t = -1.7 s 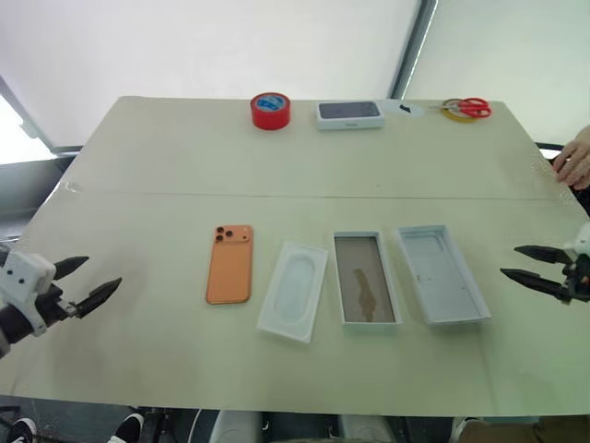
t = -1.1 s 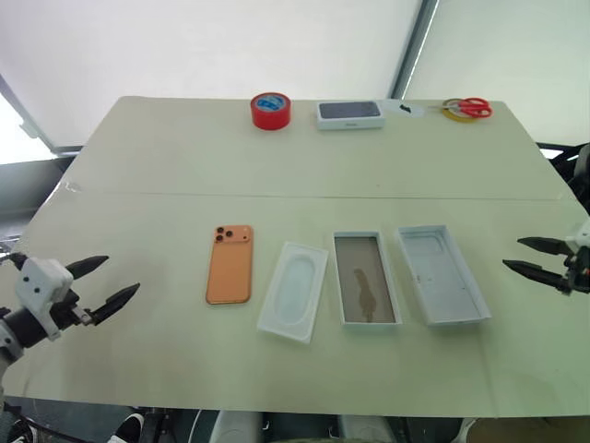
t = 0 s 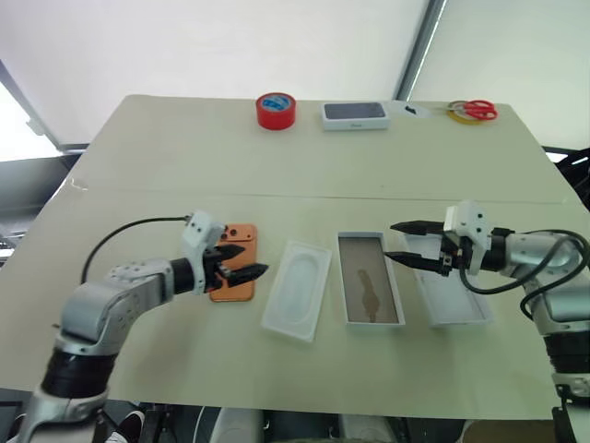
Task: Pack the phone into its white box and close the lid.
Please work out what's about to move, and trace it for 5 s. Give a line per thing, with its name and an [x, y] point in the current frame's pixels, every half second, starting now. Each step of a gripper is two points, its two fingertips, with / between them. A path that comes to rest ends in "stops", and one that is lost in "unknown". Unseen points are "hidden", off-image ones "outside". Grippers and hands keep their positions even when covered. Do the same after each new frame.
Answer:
white insert tray: [296, 291] [299, 291] [302, 292] [301, 284] [294, 261] [296, 238] [312, 225] [330, 235] [335, 242] [337, 246] [335, 252]
white box base with brown interior: [368, 280] [371, 280] [373, 281] [374, 281] [370, 279] [353, 266] [338, 249] [338, 249] [337, 249] [337, 249] [335, 256]
left gripper: [245, 248]/[268, 267] [291, 258]/[295, 267] [310, 265]/[304, 268] [292, 262]/[289, 264] [281, 243]/[278, 246] [280, 221]/[276, 225] [294, 210]/[291, 214] [314, 216]/[310, 219] [324, 212]/[320, 217] [266, 202]/[277, 213] [219, 207]/[240, 224]
right gripper: [390, 227]/[383, 254] [392, 229]/[385, 256] [393, 231]/[386, 257] [382, 262]/[380, 291] [364, 314]/[367, 336] [350, 309]/[350, 314] [351, 270]/[349, 285] [379, 236]/[375, 264] [374, 220]/[367, 247] [342, 230]/[340, 240] [330, 263]/[330, 266]

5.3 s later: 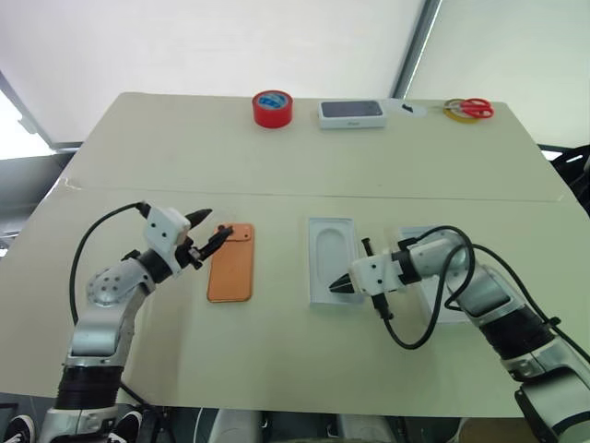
orange phone: [230, 263] [230, 263] [230, 263] [234, 259] [238, 253] [236, 249] [234, 238] [233, 227] [234, 223] [234, 216] [262, 207]
white insert tray: [335, 259] [334, 259] [334, 259] [335, 260] [336, 260] [334, 259] [334, 259] [334, 259] [329, 258] [320, 256] [300, 233]
white box base with brown interior: [335, 262] [334, 262] [334, 262] [335, 263] [336, 263] [334, 262] [334, 262] [334, 262] [329, 261] [320, 258] [300, 235]
left gripper: [212, 209]/[233, 229] [206, 216]/[225, 230] [206, 259]/[201, 265] [236, 262]/[229, 268] [251, 257]/[245, 262] [245, 253]/[240, 258] [242, 244]/[237, 250] [240, 235]/[235, 242] [241, 231]/[235, 237] [241, 224]/[236, 231] [267, 215]/[263, 221]
right gripper: [329, 287]/[329, 290] [321, 244]/[321, 246] [264, 237]/[264, 240] [259, 265]/[259, 268] [258, 265]/[258, 268] [268, 267]/[269, 274] [294, 272]/[298, 289] [320, 278]/[327, 304] [328, 291]/[333, 307] [326, 295]/[326, 299] [298, 270]/[298, 274]

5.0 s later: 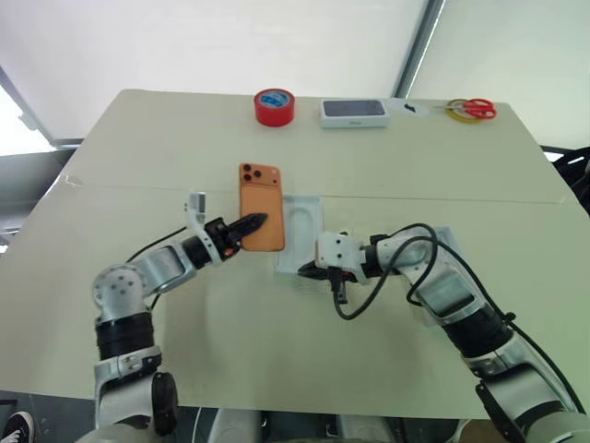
orange phone: [262, 207] [292, 217] [289, 226] [295, 229] [297, 230] [304, 232] [312, 237] [315, 244] [360, 261] [368, 266] [367, 264]
white insert tray: [300, 233] [296, 236] [299, 236] [297, 236] [298, 236] [305, 238] [313, 241] [315, 247] [361, 265] [369, 267] [368, 265]
white box base with brown interior: [300, 235] [296, 239] [299, 239] [297, 239] [298, 239] [305, 241] [313, 244] [315, 251] [361, 269] [369, 269] [368, 268]
left gripper: [267, 215]/[263, 221] [298, 225]/[293, 231] [295, 222]/[289, 230] [286, 234]/[279, 240] [280, 232]/[276, 237] [280, 236]/[278, 240] [287, 236]/[285, 240] [290, 246]/[289, 249] [336, 272]/[333, 275] [340, 263]/[338, 266] [339, 263]/[336, 266]
right gripper: [298, 270]/[298, 274] [351, 231]/[347, 257] [355, 204]/[347, 228] [348, 204]/[340, 228] [337, 222]/[333, 234] [329, 242]/[329, 245] [335, 237]/[335, 241] [340, 250]/[340, 254] [381, 252]/[382, 256] [395, 267]/[395, 270] [392, 264]/[392, 268]

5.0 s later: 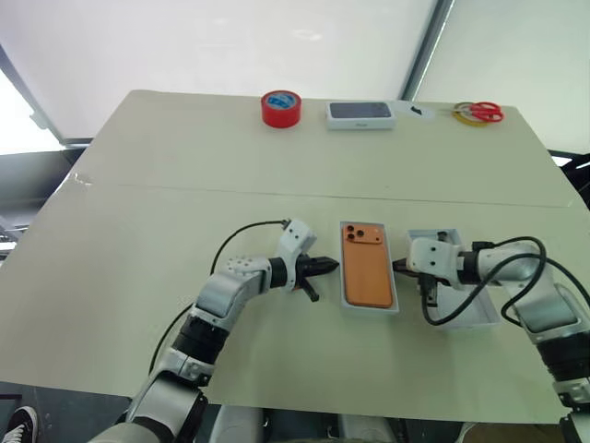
white box lid with orange phone picture: [450, 278] [460, 275] [466, 276] [472, 278] [466, 274] [466, 276] [438, 255] [380, 214] [322, 217] [315, 234] [308, 246]
left gripper: [339, 263]/[336, 266] [299, 253]/[297, 256] [252, 233]/[268, 256] [245, 245]/[254, 283] [240, 247]/[247, 285] [240, 245]/[248, 284] [246, 245]/[254, 276] [259, 236]/[259, 238] [269, 227]/[269, 230] [282, 230]/[282, 234] [289, 235]/[289, 240]
right gripper: [392, 264]/[392, 268] [400, 255]/[400, 258] [430, 261]/[426, 288] [450, 284]/[433, 282] [427, 276]/[420, 272] [423, 280]/[418, 276] [407, 257]/[403, 253] [363, 220]/[360, 216] [313, 217]/[311, 214] [305, 230]/[303, 227] [294, 237]/[291, 234]

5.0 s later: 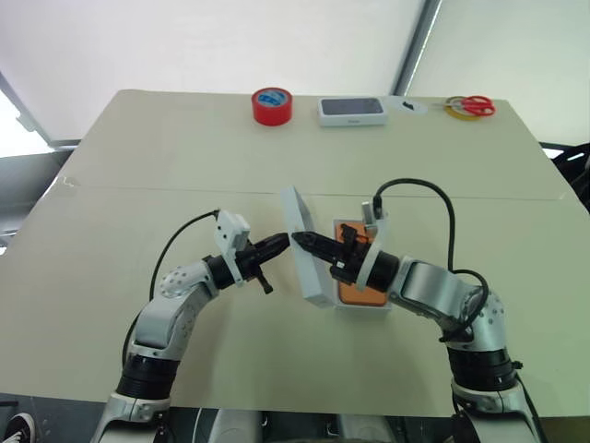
orange phone: [360, 263] [365, 264] [370, 264] [369, 264] [373, 266] hidden hidden hidden hidden hidden hidden
white box base with brown interior: [361, 266] [365, 267] [369, 269] [368, 269] [372, 270] stops
white box lid with orange phone picture: [308, 246] [330, 254] [352, 262] [360, 267] [363, 268] [370, 266] stops
left gripper: [289, 235]/[289, 240] [312, 236]/[313, 240] [335, 236]/[336, 239] [348, 239]/[348, 242] [332, 258]/[332, 260] [339, 246]/[339, 248] [347, 234]/[346, 237] [347, 234]/[346, 237] [347, 234]/[346, 237] [346, 238]/[345, 241] [345, 241]/[344, 244]
right gripper: [294, 237]/[291, 234] [331, 244]/[328, 242] [369, 251]/[365, 249] [415, 249]/[394, 254] [407, 254]/[403, 256] [406, 256]/[405, 259] [404, 253]/[403, 256] [405, 246]/[404, 250] [406, 242]/[405, 245] [400, 243]/[399, 246] [394, 244]/[393, 247]

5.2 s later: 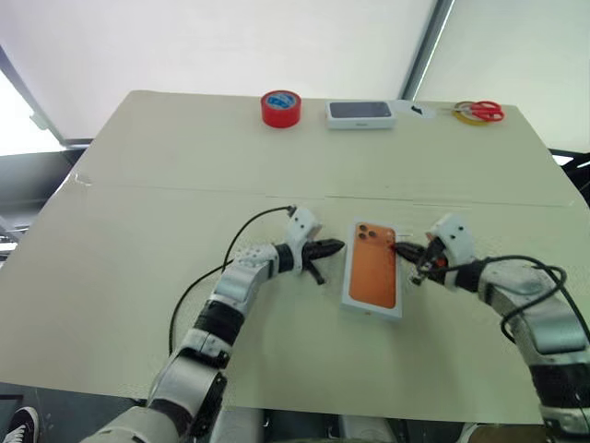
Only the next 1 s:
left gripper: [345, 243]/[344, 246] [295, 231]/[307, 249] [257, 218]/[279, 248]
right gripper: [392, 245]/[391, 247] [392, 251]/[382, 269] [396, 237]/[380, 266]

